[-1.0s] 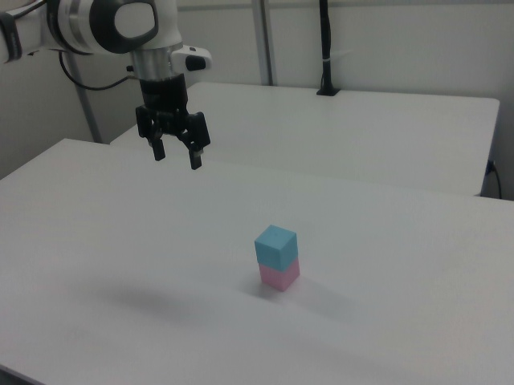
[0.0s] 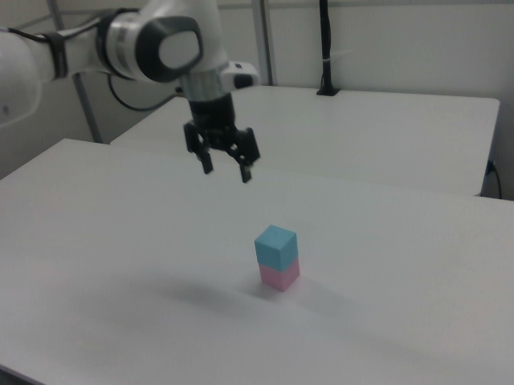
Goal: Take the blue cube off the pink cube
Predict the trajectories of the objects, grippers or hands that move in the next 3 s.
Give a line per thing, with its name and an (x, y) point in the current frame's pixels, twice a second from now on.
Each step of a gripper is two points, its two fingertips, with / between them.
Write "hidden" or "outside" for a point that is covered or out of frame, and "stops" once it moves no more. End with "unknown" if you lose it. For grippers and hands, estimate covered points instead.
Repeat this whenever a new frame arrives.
blue cube: (276, 248) (281, 242) (287, 235) (299, 231) (338, 236) (354, 240) (357, 243)
gripper: (241, 179)/(206, 171) (284, 223)/(247, 217) (286, 249)/(258, 245) (305, 225)/(280, 220) (350, 239)/(326, 235) (365, 242)/(340, 240) (373, 234)/(336, 232)

